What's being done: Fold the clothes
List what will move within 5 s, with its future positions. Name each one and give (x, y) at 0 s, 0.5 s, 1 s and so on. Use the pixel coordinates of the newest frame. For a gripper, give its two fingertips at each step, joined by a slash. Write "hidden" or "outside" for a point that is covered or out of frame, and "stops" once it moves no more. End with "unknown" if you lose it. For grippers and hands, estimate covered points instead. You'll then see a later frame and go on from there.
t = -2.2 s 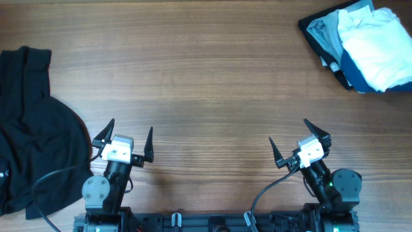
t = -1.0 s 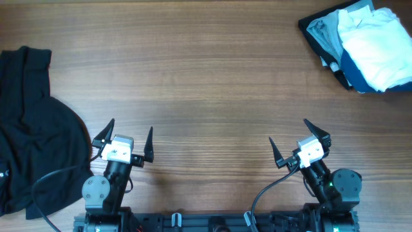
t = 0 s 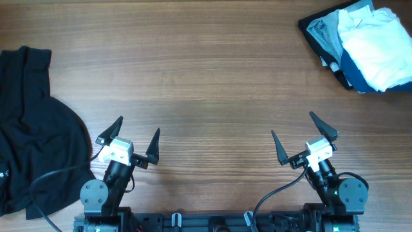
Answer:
black t-shirt: (35, 137) (35, 137) (35, 137) (35, 137) (35, 137) (35, 137) (37, 136) (114, 100) (173, 77) (180, 77) (182, 76)
robot's left gripper: (123, 117)/(157, 129) (118, 107)/(154, 116) (125, 92)/(158, 94) (72, 130)/(100, 113) (57, 127)/(81, 113) (63, 125)/(81, 114) (75, 124)/(76, 124) (163, 55)/(163, 55) (189, 50)/(214, 46) (100, 66)/(124, 53) (90, 74)/(115, 60)
robot's right gripper: (274, 130)/(309, 112) (275, 93)/(309, 71) (264, 70)/(288, 57) (261, 70)/(284, 63) (261, 70)/(284, 64) (262, 69)/(285, 63) (263, 69)/(285, 63) (264, 68)/(285, 63) (264, 65)/(285, 62) (231, 97)/(252, 92) (234, 97)/(252, 92)

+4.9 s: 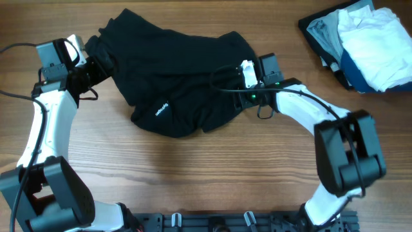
black t-shirt: (180, 77) (189, 72) (198, 67) (202, 65) stops
robot's left gripper: (90, 73)/(115, 59) (83, 89)/(109, 73) (80, 85)/(107, 70) (80, 75)/(108, 64) (78, 77)/(105, 66) (78, 76)/(105, 64) (77, 73)/(104, 62) (80, 71)/(98, 63) (83, 76)/(107, 67) (98, 63)/(119, 56) (104, 69)/(114, 65)
robot's right gripper: (232, 99)/(250, 93) (243, 85)/(256, 82) (286, 71)/(303, 71) (199, 83)/(221, 75) (194, 103)/(211, 93) (200, 103)/(211, 97) (203, 103)/(210, 99) (219, 102)/(219, 102) (229, 116)/(229, 116) (234, 112)/(235, 112) (235, 113)/(235, 113)

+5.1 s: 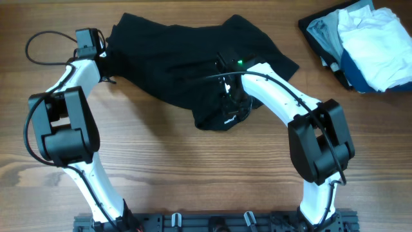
black t-shirt: (203, 66) (196, 57) (223, 74) (255, 95) (252, 95) (252, 95) (252, 95) (252, 95) (252, 95) (252, 95) (241, 84)
robot's left gripper: (110, 67)/(111, 67) (83, 60)/(83, 60) (53, 31)/(53, 31) (87, 37)/(98, 35) (220, 111)/(234, 124) (238, 124)/(253, 140) (229, 134)/(242, 149) (238, 141)/(250, 157) (241, 137)/(249, 149) (234, 126)/(234, 126) (169, 43)/(169, 43)
robot's right gripper: (235, 113)/(235, 113) (268, 73)/(269, 73) (326, 62)/(326, 62) (334, 54)/(334, 54) (328, 53)/(328, 53) (328, 53)/(328, 53) (327, 54)/(327, 55) (326, 55)/(326, 55) (326, 55)/(326, 55) (326, 55)/(326, 55) (327, 49)/(327, 49)

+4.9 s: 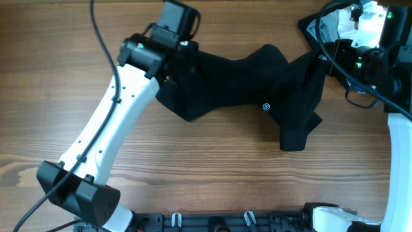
black t-shirt: (247, 86) (224, 79) (216, 76) (218, 32) (223, 29) (220, 54) (216, 75) (216, 91) (216, 89) (216, 85) (216, 84)
robot's left gripper: (182, 51)/(182, 51) (100, 21)/(100, 21) outside outside (136, 13)/(136, 13) (117, 74)/(117, 74) (100, 93)/(100, 93) (115, 138)/(116, 138) (116, 116)/(116, 116) (111, 88)/(111, 88) (103, 91)/(118, 85)
robot's right gripper: (327, 50)/(327, 50) (382, 77)/(382, 77) outside outside (286, 2)/(287, 2) (302, 62)/(303, 62) (315, 113)/(315, 113) (307, 141)/(308, 141) (304, 107)/(304, 108) (300, 96)/(301, 96) (290, 91)/(308, 96)

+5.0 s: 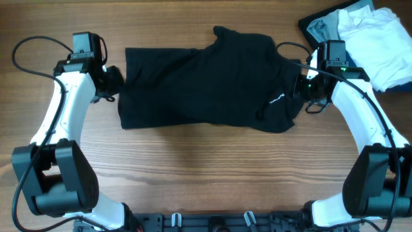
robot's left gripper: (100, 92)/(121, 84) (94, 61)/(126, 53) (105, 44)/(133, 40) (116, 50)/(139, 47) (123, 51)/(140, 51) (129, 59)/(129, 59) (122, 56)/(122, 56) (122, 57)/(122, 57) (122, 58)/(122, 58) (121, 59)/(121, 59) (118, 59)/(118, 59)
robot's right gripper: (287, 91)/(311, 96) (291, 51)/(324, 54) (282, 46)/(315, 44) (281, 46)/(312, 44) (283, 42)/(309, 40) (252, 16)/(274, 13) (253, 30)/(272, 31) (255, 35)/(269, 37) (262, 40)/(268, 41) (271, 41)/(272, 41) (244, 72)/(260, 70)

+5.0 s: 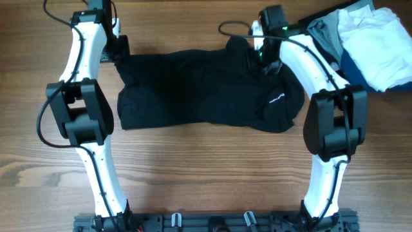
black t-shirt: (215, 88) (215, 88) (215, 87) (218, 80) (216, 84) (214, 88) (212, 91) (212, 91) (212, 91) (204, 91) (182, 90)
robot's left gripper: (118, 59)/(118, 59) (118, 58)/(118, 58) (118, 58)/(118, 58) (118, 56)/(118, 56) (99, 47)/(99, 47) (95, 55)/(95, 55) (101, 73)/(102, 72) (93, 72)/(122, 70) (105, 93)/(129, 93) (137, 92)/(137, 92) (87, 85)/(88, 85)
robot's right gripper: (245, 66)/(261, 64) (242, 49)/(255, 47) (243, 45)/(251, 44) (261, 11)/(261, 11) (267, 20)/(268, 20) (266, 61)/(266, 61) (257, 91)/(265, 91) (253, 65)/(279, 63) (252, 57)/(279, 54) (252, 54)/(278, 51) (252, 60)/(252, 60)

